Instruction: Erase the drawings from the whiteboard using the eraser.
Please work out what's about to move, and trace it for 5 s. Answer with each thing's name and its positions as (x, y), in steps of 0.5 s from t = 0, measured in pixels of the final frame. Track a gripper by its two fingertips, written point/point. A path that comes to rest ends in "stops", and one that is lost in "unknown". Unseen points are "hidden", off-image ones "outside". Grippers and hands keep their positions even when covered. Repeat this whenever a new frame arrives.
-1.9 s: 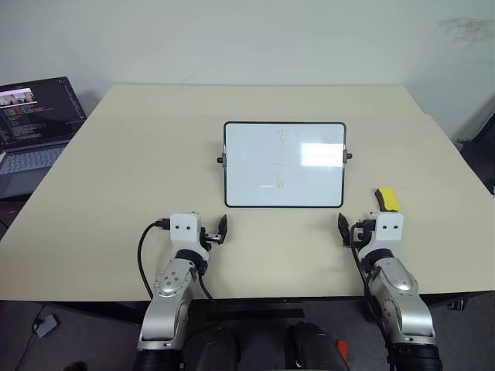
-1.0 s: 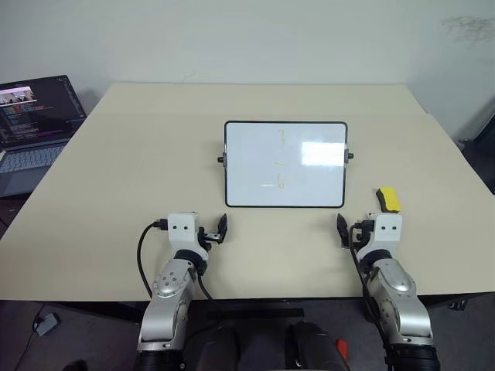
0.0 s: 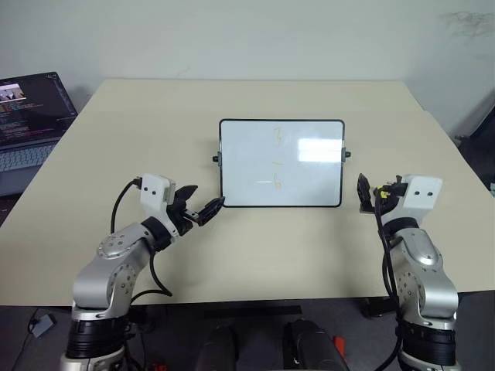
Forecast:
yellow and black eraser: (387, 199) (387, 199) (387, 199) (387, 199) (387, 199) (387, 199) (387, 199) (387, 199) (386, 198) (383, 186) (367, 158)
left gripper: (198, 186)/(225, 197) (212, 171)/(237, 189) (206, 162)/(222, 189) (211, 168)/(220, 200) (213, 168)/(220, 201) (212, 168)/(220, 201) (211, 169)/(220, 201) (211, 167)/(220, 200) (211, 166)/(222, 198) (210, 164)/(221, 197) (193, 161)/(209, 190)
right gripper: (360, 173)/(398, 175) (361, 170)/(399, 172) (359, 166)/(395, 167) (368, 177)/(400, 177) (374, 188)/(404, 187) (374, 191)/(403, 190) (373, 192)/(401, 191) (375, 191)/(395, 190) (376, 190)/(393, 190) (373, 179)/(390, 178) (355, 151)/(374, 149)

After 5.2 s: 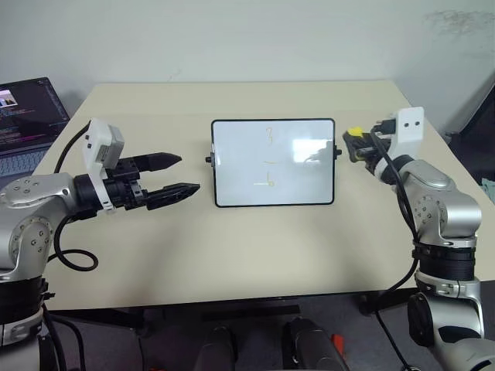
yellow and black eraser: (357, 144) (295, 140) (276, 123) (279, 128) (268, 136) (258, 144) (268, 142) (279, 141) stops
left gripper: (183, 158)/(200, 186) (172, 163)/(193, 185) (178, 164)/(198, 185) stops
right gripper: (345, 136)/(364, 134) (280, 136)/(299, 129) (264, 119)/(282, 112) (269, 125)/(286, 119) (259, 134)/(275, 126) (249, 144)/(263, 134) (261, 144)/(276, 133) (274, 145)/(288, 132) (271, 144)/(286, 131) (269, 143)/(284, 130) (267, 142)/(283, 129)

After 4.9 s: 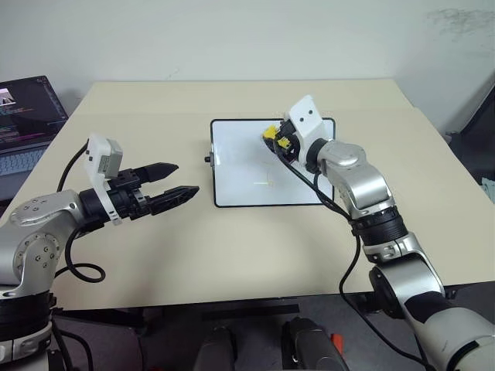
yellow and black eraser: (278, 140) (277, 139) (277, 139) (276, 138) (283, 127) (281, 129) (264, 145) (261, 143) (258, 142) (266, 137) (283, 128)
right gripper: (267, 142)/(283, 129) (267, 142)/(283, 130) (268, 142)/(282, 130) (268, 141)/(282, 131) (276, 130)/(289, 119) (273, 132)/(286, 122) (257, 149)/(270, 137) (254, 147)/(267, 136) (251, 146)/(264, 134) (259, 141)/(272, 129) (274, 130)/(288, 119)

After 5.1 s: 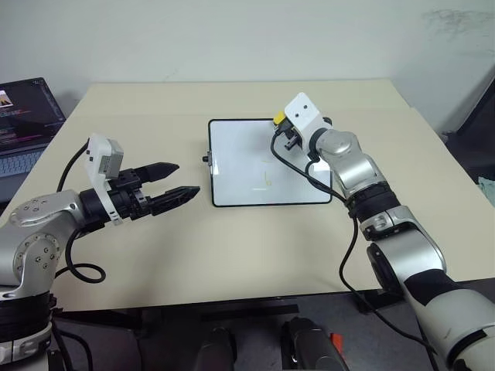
yellow and black eraser: (286, 126) (282, 129) (282, 128) (312, 130) (380, 138) (388, 160) (347, 160) (276, 156) (298, 164) (291, 161) (277, 157)
right gripper: (278, 128)/(292, 117) (274, 132)/(287, 121) (274, 132)/(287, 121) (301, 131)/(319, 123) (371, 136)/(392, 134) (383, 161)/(400, 158) (342, 163)/(354, 155) (271, 164)/(275, 148) (293, 171)/(296, 155) (288, 169)/(288, 153) (274, 164)/(275, 149)

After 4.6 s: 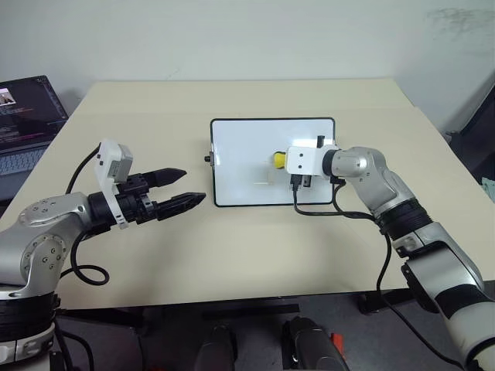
yellow and black eraser: (289, 161) (274, 155) (274, 155) (292, 158) (288, 160) (268, 161) (275, 155) (303, 154) (288, 156) (279, 157) (274, 158)
right gripper: (286, 169)/(287, 153) (271, 163)/(272, 148) (271, 162)/(272, 147) (289, 166)/(290, 150) (285, 168)/(285, 153) (265, 169)/(265, 153) (272, 162)/(273, 147) (299, 161)/(302, 145) (283, 163)/(287, 148) (275, 165)/(278, 149) (271, 166)/(272, 150)

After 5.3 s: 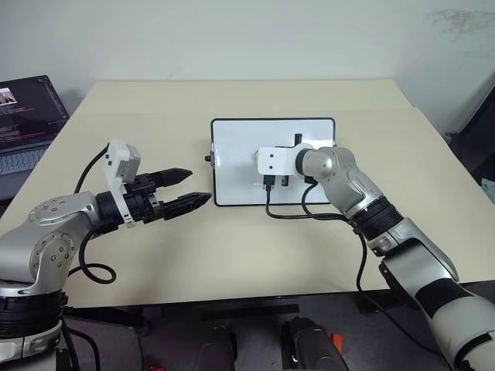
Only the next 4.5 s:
yellow and black eraser: (272, 159) (274, 156) (278, 148) (331, 102) (384, 135) (391, 140) (379, 124) (288, 161) (275, 160) (273, 163)
left gripper: (193, 172)/(212, 195) (193, 172)/(212, 195) (193, 172)/(212, 194) (192, 171)/(211, 193) (191, 179)/(209, 203) (191, 183)/(208, 207) (192, 186)/(208, 209) (193, 183)/(210, 207) stops
right gripper: (269, 167)/(270, 151) (270, 164)/(272, 148) (274, 155)/(277, 140) (321, 102)/(340, 94) (377, 134)/(396, 130) (383, 139)/(402, 135) (370, 123)/(390, 118) (284, 168)/(290, 151) (272, 167)/(274, 151) (270, 170)/(271, 154)

